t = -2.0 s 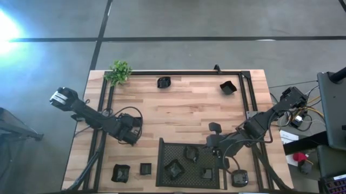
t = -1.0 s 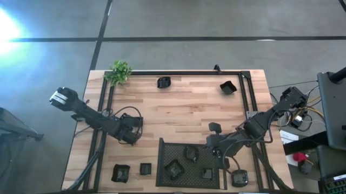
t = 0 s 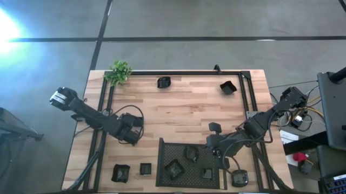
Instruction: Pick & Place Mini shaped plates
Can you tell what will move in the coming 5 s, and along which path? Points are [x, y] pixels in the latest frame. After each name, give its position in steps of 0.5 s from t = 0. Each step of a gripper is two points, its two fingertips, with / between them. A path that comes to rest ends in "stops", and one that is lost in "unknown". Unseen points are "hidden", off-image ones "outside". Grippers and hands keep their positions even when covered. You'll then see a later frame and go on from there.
black leaf-shaped mini dish: [132, 125] [137, 119] [143, 113] [163, 114] [174, 118] [179, 117] [184, 115] [185, 114] [186, 114] [185, 118] [184, 119]
robot's left gripper: [128, 126]/[128, 126] [132, 123]/[132, 123] [146, 119]/[146, 119] [164, 124]/[164, 124] [173, 128]/[173, 128] [181, 130]/[181, 130] [183, 123]/[183, 123] [186, 123]/[186, 123] [186, 121]/[186, 121] [184, 123]/[184, 123] [183, 125]/[183, 125]
robot's right gripper: [203, 151]/[203, 149] [203, 151]/[203, 149] [203, 151]/[203, 149] [203, 151]/[203, 149] [205, 150]/[204, 148] [208, 147]/[207, 145] stops

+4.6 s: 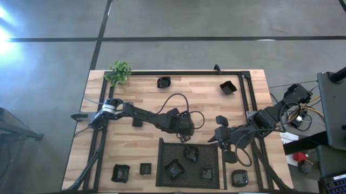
robot's left gripper: [184, 124]/[184, 124] [184, 125]/[184, 125] [184, 125]/[185, 127] [185, 122]/[186, 124] [179, 125]/[180, 127] [169, 136]/[170, 138] [161, 141]/[162, 143] [158, 138]/[159, 141] [157, 135]/[158, 137] stops
robot's right gripper: [209, 145]/[209, 143] [209, 145]/[209, 143] [209, 145]/[209, 143] [209, 142]/[208, 140] [204, 128]/[204, 126] [200, 113]/[202, 111] [194, 116]/[196, 113] [189, 118]/[192, 115] [189, 118]/[191, 115] [187, 118]/[189, 116] [189, 118]/[189, 118]

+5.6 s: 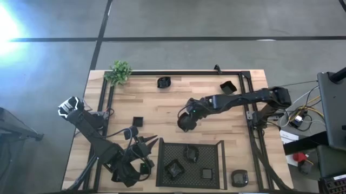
black leaf-shaped mini dish: [184, 121] [188, 135] [191, 149] [192, 152] stops
robot's right gripper: [189, 116]/[189, 116] [195, 135]/[195, 135] [195, 145]/[195, 145] [193, 147]/[193, 147] [192, 147]/[192, 147] [193, 147]/[193, 147] [193, 147]/[193, 147] [193, 147]/[193, 147] [192, 149]/[193, 145] [192, 148]/[192, 145] [194, 135]/[194, 133]

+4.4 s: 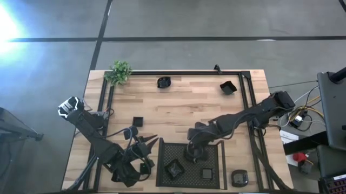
robot's left gripper: [157, 135]/[158, 137] [157, 135]/[159, 137] [157, 135]/[158, 137] [148, 123]/[149, 124] [136, 108]/[137, 109] [129, 106]/[131, 107] [128, 109]/[130, 109] [129, 114]/[131, 114] [131, 116]/[132, 117] [132, 119]/[134, 120] [133, 121]/[135, 122]
robot's right gripper: [191, 148]/[191, 146] [193, 138]/[193, 136] [196, 127]/[196, 125] stops

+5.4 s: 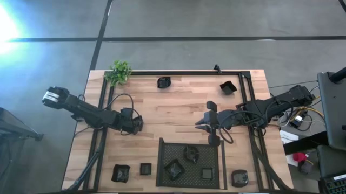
black square mini dish: [138, 121] [140, 122] [143, 122] [143, 122] [143, 123] [144, 123] [150, 119] [159, 113] [170, 110] [179, 110] [180, 110]
robot's left gripper: [134, 122]/[135, 122] [135, 122]/[137, 123] [137, 122]/[139, 122] [137, 122]/[139, 122] [139, 122]/[140, 123] [140, 123]/[141, 123] [144, 119]/[144, 119] [155, 109]/[155, 109] [169, 106]/[169, 106] [176, 105]/[176, 105] [178, 107]/[178, 107]
robot's right gripper: [195, 127]/[195, 125] [195, 127]/[195, 125] [195, 127]/[195, 125] [195, 127]/[195, 125] [195, 127]/[195, 125] [195, 127]/[195, 125] [195, 127]/[195, 125] [195, 124]/[195, 121] [191, 112]/[193, 107] [191, 112]/[192, 107] [188, 109]/[190, 104]

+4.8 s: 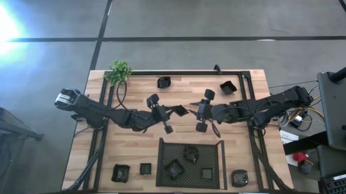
robot's right gripper: [188, 109]/[190, 105] [189, 109]/[190, 104] [188, 111]/[189, 107] [187, 115]/[188, 110] [182, 118]/[182, 114] [183, 113]/[184, 109] [183, 112]/[184, 109] [184, 110]/[184, 110] [184, 110]/[184, 110] [184, 110]/[184, 110] [193, 110]/[193, 110]

